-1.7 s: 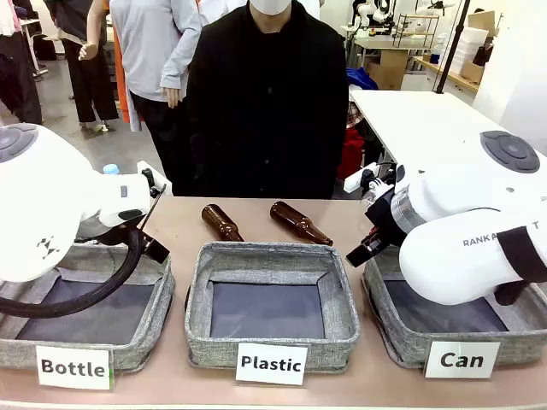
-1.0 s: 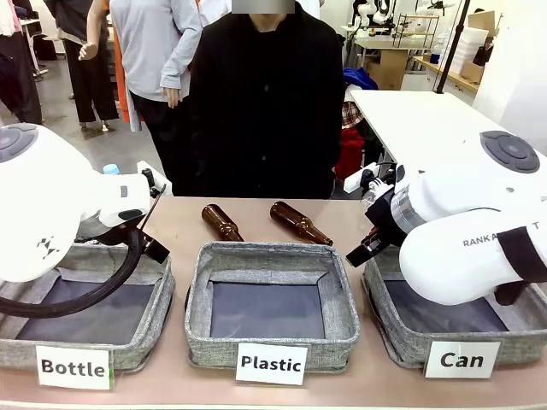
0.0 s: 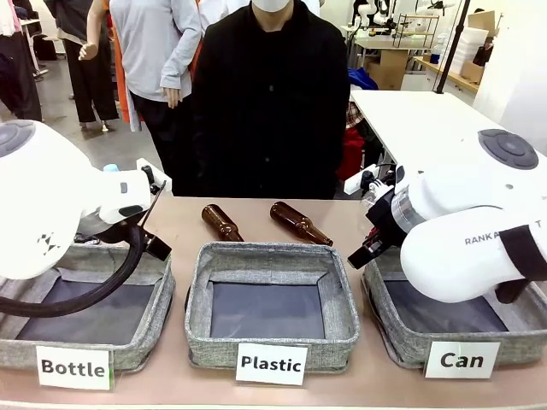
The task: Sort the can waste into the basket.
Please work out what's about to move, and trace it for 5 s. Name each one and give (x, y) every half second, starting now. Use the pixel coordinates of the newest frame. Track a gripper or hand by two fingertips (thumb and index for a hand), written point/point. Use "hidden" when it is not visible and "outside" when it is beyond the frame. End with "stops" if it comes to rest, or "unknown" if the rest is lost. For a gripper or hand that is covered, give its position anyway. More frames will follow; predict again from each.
brown glass bottle: (299, 223) (299, 223) (299, 223) (299, 223) (299, 223) (299, 223) (299, 223) (300, 223) (284, 206) (243, 216) (192, 253)
hand on the left: outside outside outside outside outside outside (252, 192)/(251, 198) (289, 203)/(296, 213) (286, 194)/(287, 206) (250, 204)/(239, 217) (204, 242)/(181, 260)
robot's left gripper: (165, 259)/(135, 239) (158, 231)/(123, 224) outside outside outside outside outside (34, 214)/(26, 198) (35, 213)/(26, 202) (37, 193)/(36, 182) outside
robot's right gripper: (379, 241)/(351, 262) (404, 206)/(371, 214) outside outside outside stops

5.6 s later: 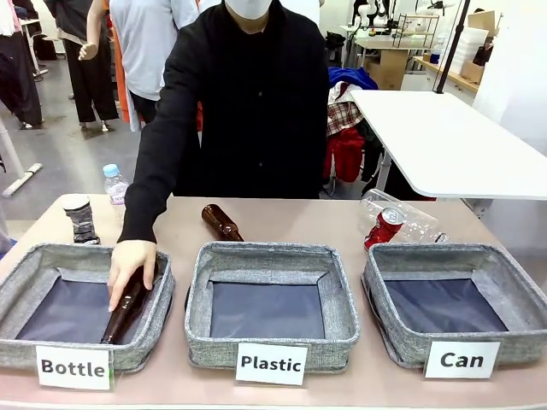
large clear plastic bottle: (403, 220) (403, 220) (403, 220) (403, 220) (403, 220) (403, 220) (403, 220) (403, 220) (414, 186) (362, 180) (304, 225)
hand on the left: (149, 287)/(112, 310) (182, 231)/(164, 244) (203, 197)/(196, 204) outside outside outside outside outside outside outside outside
hand on the right: outside outside outside outside outside (304, 166)/(304, 173) (347, 176)/(360, 181) (371, 198)/(397, 197) (376, 186)/(410, 179) (339, 173)/(363, 169) (299, 204)/(312, 207)
robot's left gripper: outside outside outside (1, 197)/outside (30, 206)/(27, 177) (53, 209)/(51, 187) (52, 222)/(56, 199) (57, 224)/(66, 202) (62, 229)/(73, 207) (74, 227)/(83, 207) (83, 228)/(92, 210)

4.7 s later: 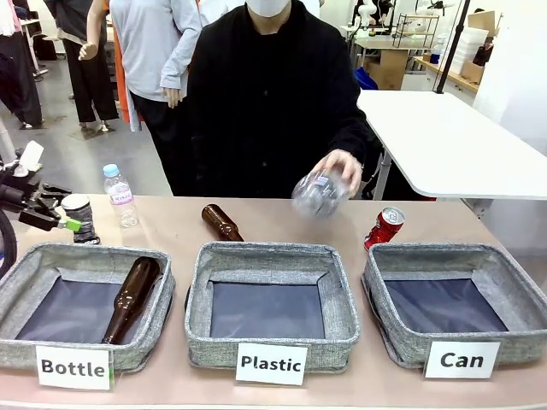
large clear plastic bottle: (322, 191) (291, 248) (261, 305) stops
crushed black can: (81, 222) (79, 221) (77, 220) (37, 164) (15, 198) (2, 213) (101, 190) (318, 183) (441, 240) (477, 258) (493, 289)
hand on the left: outside outside outside outside outside outside outside outside outside (206, 192)/(198, 195) (158, 182)/(146, 183)
hand on the right: (311, 174)/(326, 173) (290, 224)/(303, 230) (269, 274)/(281, 287) (270, 179)/(269, 183) outside outside outside outside outside outside outside
robot's left gripper: (79, 227)/(88, 207) (91, 224)/(95, 216) (91, 224)/(95, 216) (65, 178)/(67, 169) outside/(11, 161) (3, 200)/(16, 190) (74, 178)/(80, 170) (360, 178)/(355, 168) (463, 250)/(456, 237) (499, 263)/(490, 250) (500, 273)/(482, 239)

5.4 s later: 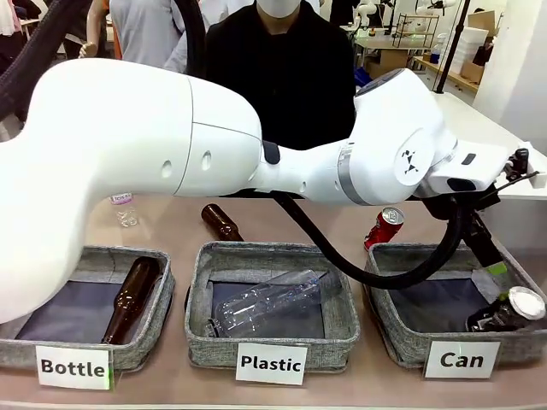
small water bottle with blue cap: (121, 196) (131, 194) (156, 178) (191, 216) (226, 255) (248, 280) stops
crushed black can: (505, 313) (495, 306) stops
hand on the left: (121, 174)/(105, 174) (126, 169)/(110, 173) (148, 149)/(129, 155) (186, 184)/(172, 192) (223, 219)/(216, 230) (231, 206)/(228, 217) outside outside outside outside (237, 191)/(232, 198)
robot's left gripper: (502, 272)/(485, 240) (504, 270)/(485, 236) (545, 235)/(520, 211) (490, 228)/(484, 195) outside/(545, 270) (528, 273)/(521, 235) (416, 180)/(402, 162) (207, 145)/(207, 146) (19, 187)/(35, 217) outside outside/(6, 224)
robot's right gripper: outside outside outside outside outside outside outside outside (502, 256)/(520, 204) stops

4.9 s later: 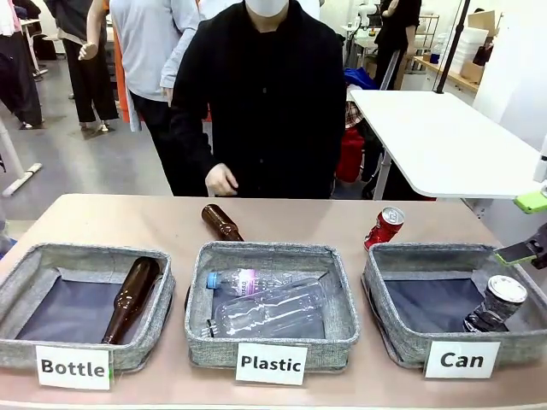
brown glass bottle: (223, 225) (223, 225) (223, 225) (187, 210) (139, 209) (99, 270) (99, 296) stops
hand on the left: (237, 186)/(233, 193) (237, 211)/(225, 219) (237, 231)/(218, 239) (200, 209)/(178, 223) (155, 202)/(126, 220) (120, 263)/(82, 279) (131, 243)/(110, 258) outside outside outside outside
robot's left gripper: outside/(6, 224) outside/(5, 224) outside/(5, 225) outside/(5, 225) outside/(3, 223) outside outside outside outside (58, 297)/(69, 333) (51, 291)/(64, 328)
robot's right gripper: (502, 256)/(518, 204) (502, 256)/(518, 204) (490, 228)/(500, 216) (477, 214)/(476, 231) (475, 213)/(477, 229) (445, 190)/(454, 210) (426, 203)/(445, 224) (405, 214)/(425, 235) (400, 211)/(419, 232) (396, 206)/(412, 226) (387, 212)/(404, 233)

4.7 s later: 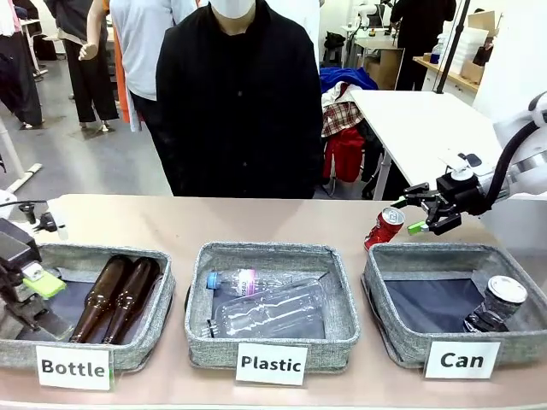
crushed red can: (384, 230) (384, 230) (383, 229) (385, 228) (409, 223) (462, 214) (483, 231) (478, 249) (470, 259) (438, 294) (438, 294)
robot's right gripper: (393, 209)/(409, 230) (382, 216)/(398, 236) (373, 224)/(385, 240) (371, 228)/(381, 239) (376, 213)/(380, 219) (432, 172)/(438, 179) (465, 248)/(473, 256) (460, 255)/(466, 263) (460, 241)/(482, 270) (459, 242)/(481, 270) (426, 233)/(451, 247)

